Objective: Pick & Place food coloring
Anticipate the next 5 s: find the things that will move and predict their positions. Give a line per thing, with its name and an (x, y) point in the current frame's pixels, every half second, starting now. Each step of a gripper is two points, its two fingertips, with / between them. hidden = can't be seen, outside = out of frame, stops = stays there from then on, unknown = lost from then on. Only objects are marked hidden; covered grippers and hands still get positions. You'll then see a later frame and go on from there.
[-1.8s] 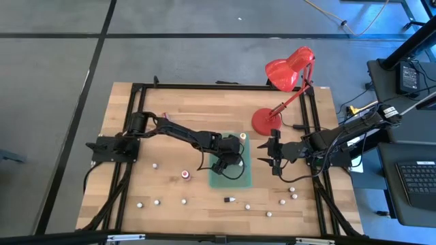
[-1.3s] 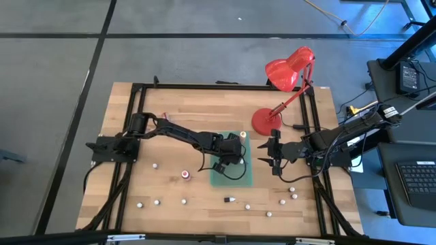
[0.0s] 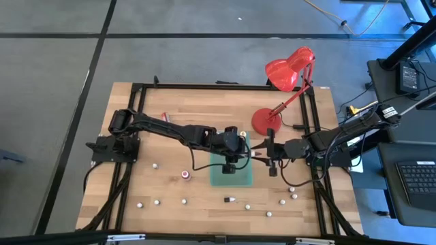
purple food coloring bottle: (251, 154) (252, 152) (247, 143) hidden hidden hidden hidden (234, 138) stops
robot's left gripper: (244, 151)/(244, 157) (243, 150)/(243, 158) (225, 139)/(225, 150) (211, 133)/(214, 144) (206, 135)/(208, 145) (205, 135)/(208, 145) (205, 135)/(207, 145) (202, 140)/(203, 150) (207, 151)/(204, 162) (206, 164)/(201, 175) (198, 163)/(195, 174)
robot's right gripper: (251, 158)/(250, 149) (250, 156)/(250, 150) (254, 146)/(254, 140) (244, 138)/(244, 132) (237, 140)/(237, 135) (236, 140)/(235, 133) (236, 138)/(235, 131) (244, 138)/(245, 129) (249, 146)/(250, 138) (255, 143)/(257, 136) (255, 143)/(257, 135)

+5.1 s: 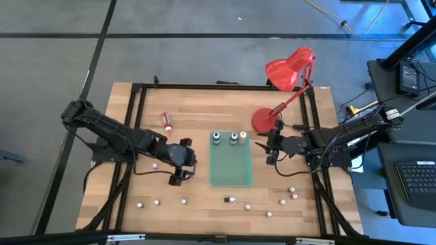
red food coloring bottle: (186, 176) (186, 176) (186, 176) (186, 176) (190, 174) (206, 163) hidden hidden hidden hidden hidden
robot's left gripper: (197, 163)/(194, 174) (190, 168)/(188, 179) (188, 168)/(186, 177) (187, 169)/(186, 178) (188, 170)/(187, 175) (215, 153)/(214, 159) (223, 139)/(222, 144) (222, 138)/(221, 143) stops

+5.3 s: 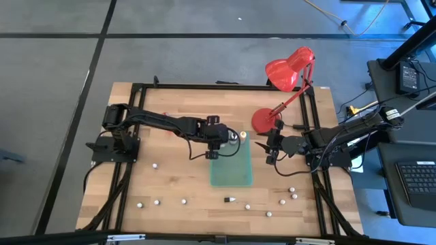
robot's left gripper: (221, 135)/(221, 142) (220, 130)/(220, 138) (226, 144)/(224, 153) (224, 149)/(222, 157) (222, 144)/(221, 152) (219, 147)/(217, 155) (198, 120)/(203, 128) (175, 118)/(182, 120) (174, 127)/(181, 128) (169, 125)/(176, 127) (165, 129)/(172, 129)

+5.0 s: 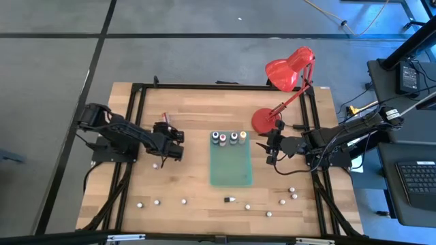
pink food coloring bottle: (167, 122) (167, 122) (167, 122) (166, 122) (167, 122) hidden hidden hidden (165, 149) stops
robot's left gripper: (165, 129)/(172, 129) (163, 129)/(171, 128) (162, 130)/(169, 129) (162, 129)/(169, 129) (163, 129)/(168, 129) (174, 130)/(178, 133) (156, 147)/(160, 150) (159, 148)/(163, 152) (159, 147)/(162, 152) (156, 148)/(160, 153) (160, 124)/(164, 129)

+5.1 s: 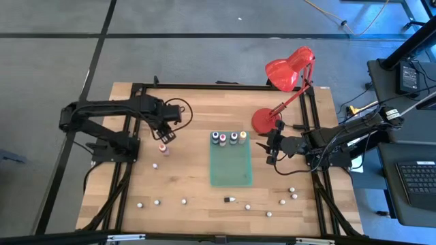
pink food coloring bottle: (164, 150) (164, 150) (164, 150) (164, 150) (164, 150) (164, 150) (172, 148) (203, 142) hidden hidden (245, 138)
robot's left gripper: (161, 125)/(165, 130) (161, 125)/(167, 132) (161, 134)/(169, 140) (159, 142)/(167, 147) (159, 144)/(168, 150) (159, 145)/(167, 150) (163, 147)/(167, 150) (201, 136)/(203, 141) (217, 140)/(218, 145) (215, 139)/(217, 144) (219, 144)/(221, 149)

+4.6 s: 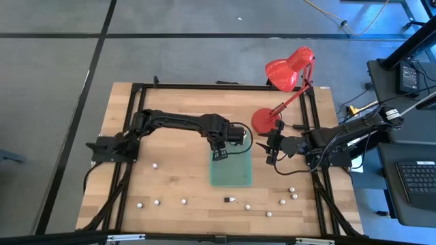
robot's left gripper: (215, 138)/(217, 142) (221, 143)/(222, 148) (226, 143)/(226, 148) (225, 141)/(226, 146) (225, 141)/(225, 146) (225, 141)/(226, 147) (217, 141)/(217, 148) (222, 154)/(222, 161) (224, 149)/(223, 156) (226, 146)/(227, 152) (222, 147)/(223, 153)

